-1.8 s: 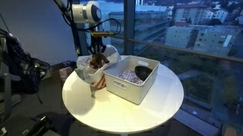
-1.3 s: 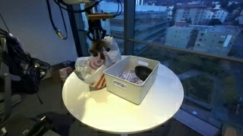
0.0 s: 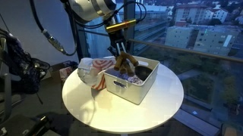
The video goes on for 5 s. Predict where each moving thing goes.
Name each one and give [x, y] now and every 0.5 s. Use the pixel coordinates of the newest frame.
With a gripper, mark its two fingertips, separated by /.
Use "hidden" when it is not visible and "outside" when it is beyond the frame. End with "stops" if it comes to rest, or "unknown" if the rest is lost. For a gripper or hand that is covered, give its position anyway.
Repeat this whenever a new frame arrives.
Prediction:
brown plush toy: [125, 63] [118, 67] [122, 67] [131, 63] [134, 70] [134, 75] stops
gripper: [126, 61]/[123, 61] [118, 65]/[116, 65] [119, 65]/[117, 66] [131, 60]/[129, 61] [139, 59]/[135, 61] [137, 51]/[128, 57] [120, 54]/[108, 58] [105, 63]/[93, 66] [101, 70]/[91, 73] [101, 75]/[92, 77] [106, 77]/[97, 80]

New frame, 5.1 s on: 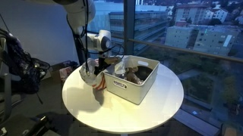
round red object: hidden hidden hidden hidden hidden [105, 65] [95, 60] [98, 47] [114, 44] [122, 49] [126, 57]
gripper: [107, 77]/[99, 80] [108, 70]/[101, 75] [113, 70]/[108, 77] [113, 75]/[109, 79] [110, 73]/[108, 74] [106, 66]/[105, 67] [94, 61]/[92, 61] [98, 48]/[96, 48] [115, 41]/[112, 42] [134, 50]/[131, 51] [135, 62]/[133, 63]

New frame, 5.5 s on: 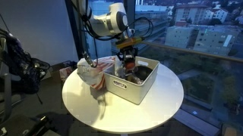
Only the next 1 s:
round red object: [129, 65] [121, 82] [121, 82]
gripper: [134, 63]/[127, 65] [127, 50]/[114, 53] [120, 45]/[107, 48]

